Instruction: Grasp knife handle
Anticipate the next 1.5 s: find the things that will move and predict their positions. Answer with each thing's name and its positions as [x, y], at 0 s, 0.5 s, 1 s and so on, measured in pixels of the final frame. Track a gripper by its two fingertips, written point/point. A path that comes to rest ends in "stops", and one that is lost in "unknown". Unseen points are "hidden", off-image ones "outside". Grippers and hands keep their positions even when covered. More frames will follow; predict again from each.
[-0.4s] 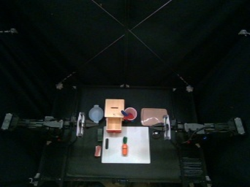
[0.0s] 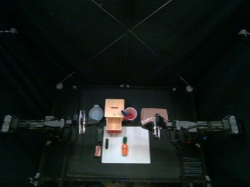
right gripper: [141, 126]/[141, 127] [134, 118]/[133, 121] [129, 112]/[124, 120] [126, 114]/[123, 122]

